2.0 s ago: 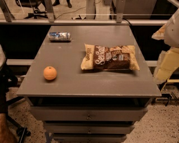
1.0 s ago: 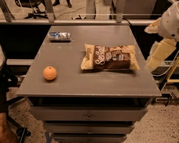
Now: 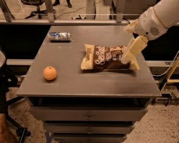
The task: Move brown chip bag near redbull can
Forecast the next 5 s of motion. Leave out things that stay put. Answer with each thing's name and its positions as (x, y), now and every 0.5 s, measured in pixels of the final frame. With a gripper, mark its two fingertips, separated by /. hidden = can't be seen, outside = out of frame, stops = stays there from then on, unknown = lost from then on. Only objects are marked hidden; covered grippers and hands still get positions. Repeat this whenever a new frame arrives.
brown chip bag: (110, 58) (110, 58) (110, 58) (110, 58) (110, 58) (110, 58) (112, 58) (119, 55) (123, 51) (128, 47) (126, 42)
robot gripper with yellow fingers: (123, 62)/(124, 30) (114, 64)/(113, 33) (105, 66)/(103, 37) (99, 68)/(96, 41) (98, 69)/(96, 46) (97, 69)/(97, 51) (98, 65)/(99, 54) (104, 58)/(105, 49) (110, 51)/(110, 43) (115, 43)/(116, 37) (114, 38)/(114, 32)

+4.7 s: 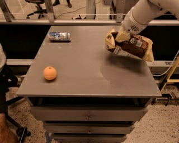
brown chip bag: (129, 46) (124, 41) (119, 36) (113, 32) (106, 31) (105, 30) (102, 30) (99, 30) (96, 31) (95, 31) (94, 33)
robot gripper with yellow fingers: (117, 41)/(118, 35) (112, 37)/(113, 31) (108, 32)/(108, 27) (103, 29)/(103, 24) (96, 28)/(96, 23) (95, 27)/(95, 22) (92, 27)/(92, 22) (88, 28)/(89, 23) (86, 28)/(86, 23) (84, 29)/(85, 24) (83, 31)/(83, 25)

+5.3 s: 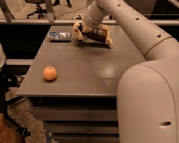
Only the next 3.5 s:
robot gripper with yellow fingers: (83, 32)/(83, 27) (82, 33)/(82, 27) (82, 34)/(82, 28) (82, 41)/(80, 26) (83, 45)/(80, 23) (85, 47)/(82, 19) (89, 46)/(87, 15) (94, 44)/(93, 9)

